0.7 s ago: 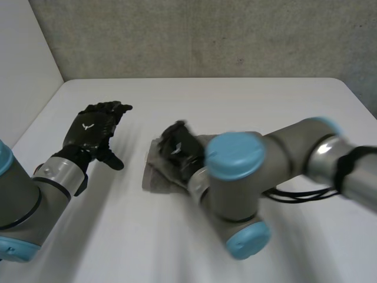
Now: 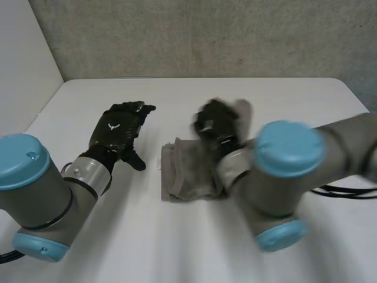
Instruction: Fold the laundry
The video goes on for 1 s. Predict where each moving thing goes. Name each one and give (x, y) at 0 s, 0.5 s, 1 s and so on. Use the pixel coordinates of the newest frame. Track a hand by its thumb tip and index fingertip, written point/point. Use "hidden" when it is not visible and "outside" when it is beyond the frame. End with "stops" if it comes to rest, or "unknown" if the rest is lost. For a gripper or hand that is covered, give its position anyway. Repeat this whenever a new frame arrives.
gray towel: (205, 160) (197, 166) (197, 168)
left robot hand: (143, 168)/(155, 108) (146, 146)/(157, 84) (162, 165)/(174, 111)
right robot hand: (213, 152)/(196, 124) (215, 159)/(197, 108) (224, 167)/(206, 118)

